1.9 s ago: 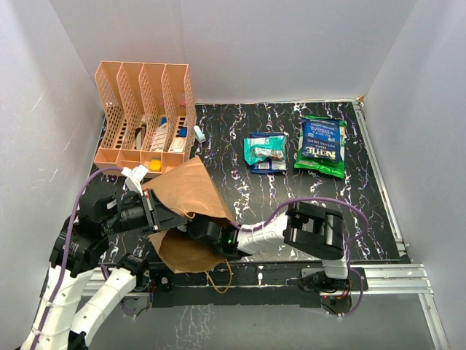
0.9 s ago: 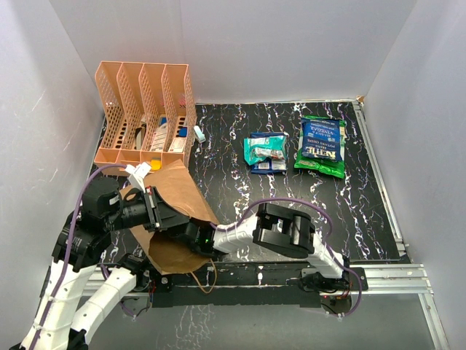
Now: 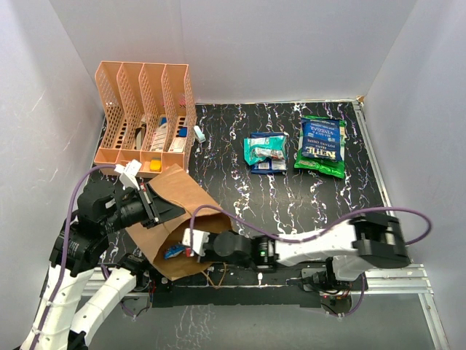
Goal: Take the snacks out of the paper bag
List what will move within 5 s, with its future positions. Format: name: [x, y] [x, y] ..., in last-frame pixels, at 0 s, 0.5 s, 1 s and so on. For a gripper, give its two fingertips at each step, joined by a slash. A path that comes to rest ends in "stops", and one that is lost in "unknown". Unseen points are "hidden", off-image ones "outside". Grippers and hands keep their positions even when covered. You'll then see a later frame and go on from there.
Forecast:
blue candy packet: [178, 249] [207, 229] [216, 159] [249, 124] [265, 140] [269, 144] stops
robot's left gripper: [184, 209]/[185, 209] [181, 209]/[182, 209] [179, 214]/[179, 214] [180, 215]/[181, 215] [182, 217]/[183, 217] [185, 217]/[185, 217] [189, 213]/[190, 212] [185, 218]/[186, 218] [184, 222]/[185, 222] stops
robot's right gripper: [194, 241]/[194, 239] [227, 225]/[228, 222] [231, 149]/[233, 148] [275, 131]/[277, 130] [280, 144]/[282, 143] [268, 168]/[286, 160] [234, 235]/[240, 217] [205, 281]/[205, 261] [178, 244]/[176, 229] [170, 227]/[168, 213] [166, 226]/[163, 211]

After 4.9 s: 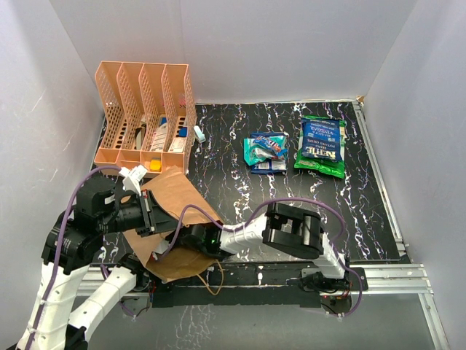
brown paper bag: [174, 224] [175, 220] [176, 222] [176, 221] [177, 219] [179, 222] [177, 224] [176, 222] [191, 219] [209, 214] [213, 212]
red snack packet: hidden hidden hidden hidden hidden hidden hidden [212, 214] [245, 151] [269, 135] [279, 132]
robot's left gripper: [182, 223]/[183, 223] [181, 223]/[182, 223] [179, 220]/[180, 220] [181, 216]/[182, 216] [179, 218]/[180, 218] [179, 223]/[180, 223] [181, 218]/[181, 217] [187, 201]/[187, 201] [194, 183]/[194, 183] [203, 150]/[203, 150] [207, 161]/[207, 161]
robot's right gripper: [166, 227]/[164, 213] [161, 209]/[162, 196] [165, 205]/[166, 191] [160, 220]/[169, 199] [171, 213]/[173, 211] [180, 227]/[181, 226] [194, 241]/[195, 239] [214, 235]/[214, 232] [238, 160]/[240, 159] [267, 138]/[269, 138] [278, 134]/[280, 134]

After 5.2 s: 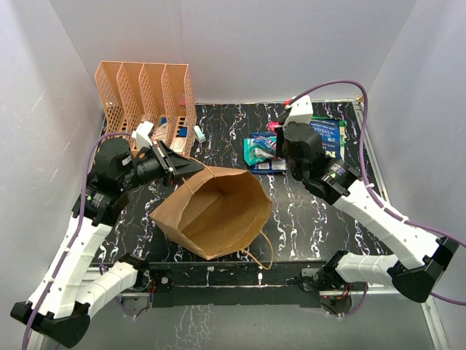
brown paper bag: [213, 211] [202, 208] [213, 215] [207, 219] [198, 223] [186, 218] [170, 213] [166, 213] stops
red snack packet: [282, 132] [287, 133] hidden hidden hidden hidden hidden hidden [321, 148] stops
robot's left gripper: [203, 165]/[203, 165] [212, 148]/[212, 147] [216, 150]/[216, 149] [207, 174]/[207, 173] [179, 189]/[180, 189] [151, 186]/[152, 186] [128, 176]/[130, 175] [111, 169]/[131, 161] [102, 164]/[135, 149] [98, 157]/[130, 142] [95, 139]/[114, 127]
robot's right gripper: [279, 134]/[281, 133] [282, 136]/[284, 136] [309, 131]/[311, 131] [317, 133]/[319, 133] [321, 132]/[323, 132] [321, 130]/[323, 130] [321, 130]/[323, 130] [321, 135]/[323, 135] [308, 137]/[325, 137] [295, 125]/[321, 129] [312, 106]/[335, 103]

